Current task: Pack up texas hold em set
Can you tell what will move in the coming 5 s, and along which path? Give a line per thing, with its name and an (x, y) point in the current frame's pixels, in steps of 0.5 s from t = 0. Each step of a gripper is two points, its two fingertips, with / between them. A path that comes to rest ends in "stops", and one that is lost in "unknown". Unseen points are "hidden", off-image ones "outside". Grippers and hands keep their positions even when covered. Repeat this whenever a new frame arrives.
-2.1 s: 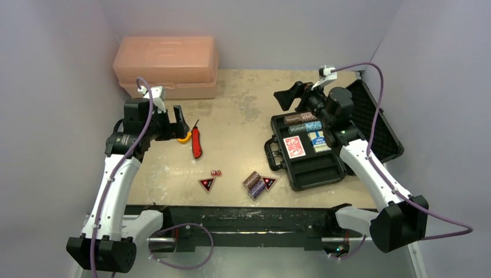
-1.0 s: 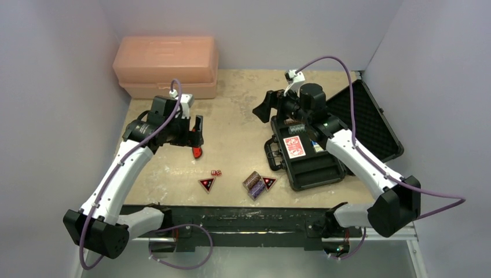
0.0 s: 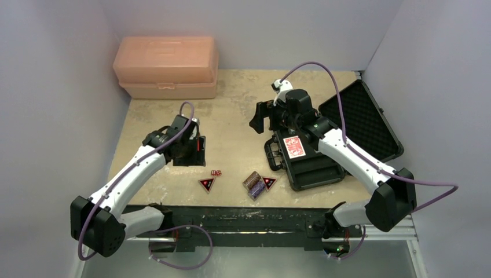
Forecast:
robot's left gripper: (190, 165)/(204, 164) (197, 170)/(207, 170) (204, 171)/(211, 172) (207, 172)/(215, 173) (208, 173)/(215, 174) (208, 173)/(215, 174) (209, 172)/(215, 172) (210, 171)/(214, 172) (212, 171)/(214, 171) (212, 170)/(214, 170) (211, 160)/(214, 160)
robot's right gripper: (250, 123)/(269, 117) (254, 121)/(273, 115) (255, 123)/(274, 117) (255, 123)/(274, 117) (255, 123)/(275, 117) (255, 123)/(275, 117) (255, 123)/(275, 117) (255, 123)/(275, 118) (255, 124)/(275, 118) (256, 124)/(275, 118) (259, 120)/(280, 115)

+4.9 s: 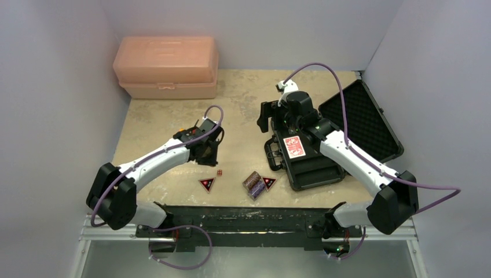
robot's left gripper: (211, 164)/(214, 164) (208, 156)/(210, 156) (201, 153)/(204, 154) (204, 145)/(206, 146) (226, 115)/(228, 115) (254, 104)/(256, 104) (271, 104)/(273, 104) (277, 106)/(279, 106) (280, 114)/(282, 114) (279, 119)/(281, 119) (279, 120)/(281, 120)
robot's right gripper: (258, 122)/(278, 117) (260, 120)/(280, 116) (263, 117)/(283, 113) (266, 115)/(285, 112) (280, 107)/(302, 106) (294, 100)/(317, 106) (308, 87)/(330, 98) (313, 87)/(335, 99) (315, 88)/(337, 99) (311, 89)/(334, 99) (309, 90)/(332, 99)

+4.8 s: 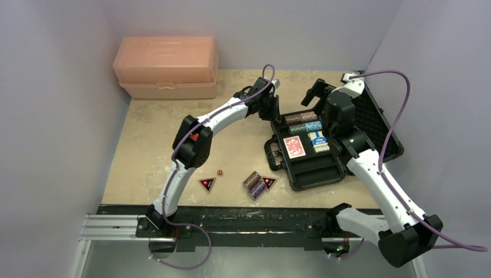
robot's left gripper: (279, 120)/(281, 120) (279, 119)/(281, 119) (277, 118)/(290, 119) (265, 114)/(281, 116) (240, 103)/(261, 107) (214, 119)/(234, 117) (202, 145)/(223, 143) (207, 152)/(227, 151) (206, 161)/(226, 160) (210, 165)/(228, 165) (213, 170)/(225, 170)
robot's right gripper: (309, 90)/(332, 99) (309, 90)/(332, 99) (308, 90)/(332, 99) (306, 90)/(329, 98) (301, 88)/(323, 96) (299, 77)/(308, 89) (298, 62)/(292, 79) (294, 65)/(286, 82) (295, 63)/(287, 79) stops

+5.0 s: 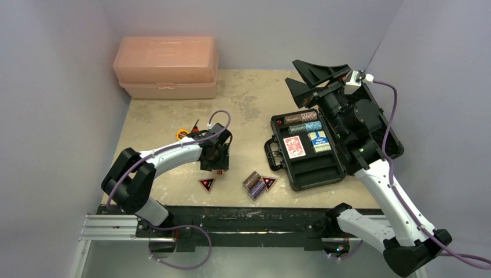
robot's left gripper: (213, 170)/(225, 170) (217, 172)/(224, 172) (219, 173)/(222, 173) (219, 173)/(221, 173) (222, 164)/(225, 164) (232, 144)/(235, 144) (249, 130)/(252, 130) (268, 122)/(270, 122) (280, 121)/(282, 121) (288, 123)/(290, 123) (288, 126)/(290, 126)
robot's right gripper: (295, 62)/(287, 78) (294, 62)/(286, 79) (294, 64)/(288, 81) (294, 68)/(291, 86) (294, 69)/(303, 86) (294, 77)/(314, 89) (294, 83)/(316, 92) (301, 80)/(325, 87) (304, 80)/(329, 87) stops

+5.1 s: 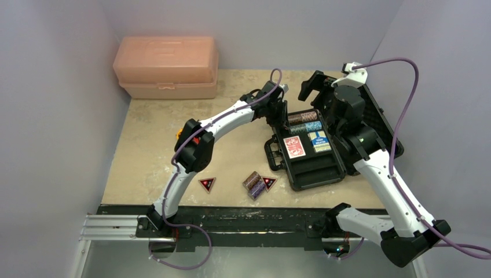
robot's left gripper: (287, 127)/(290, 127) (284, 127)/(291, 127) (280, 126)/(293, 126) (265, 117)/(278, 118) (227, 140)/(242, 140) (207, 150)/(230, 146) (196, 163)/(216, 155) (200, 175)/(218, 167) (200, 187)/(217, 178) stops
robot's right gripper: (304, 82)/(329, 89) (304, 82)/(329, 89) (304, 82)/(329, 89) (303, 82)/(327, 89) (300, 83)/(324, 90) (299, 83)/(323, 90) (298, 84)/(322, 91) (296, 85)/(319, 91) (290, 87)/(314, 92) stops

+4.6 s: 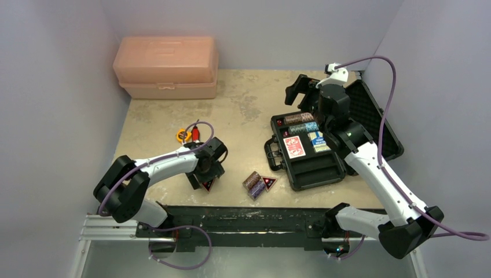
black and red triangular button: (207, 184) (207, 184) (207, 184) (206, 183) (210, 177) (213, 171) (218, 162) (226, 151) (238, 141) (258, 133) (275, 134)
robot's left gripper: (201, 186)/(217, 177) (201, 186)/(215, 177) (202, 186)/(213, 179) (202, 184)/(214, 178) (206, 178)/(219, 172) (209, 171)/(222, 167) (214, 161)/(227, 158) (222, 149)/(236, 150) (237, 135)/(250, 139) (259, 128)/(271, 134) (277, 129)/(288, 136)
robot's right gripper: (288, 88)/(311, 93) (287, 88)/(310, 93) (287, 88)/(310, 93) (286, 89)/(309, 93) (286, 89)/(309, 93) (287, 88)/(310, 93) (291, 88)/(314, 93) (298, 84)/(322, 90) (312, 77)/(337, 86) (338, 72)/(363, 86) (340, 74)/(364, 88)

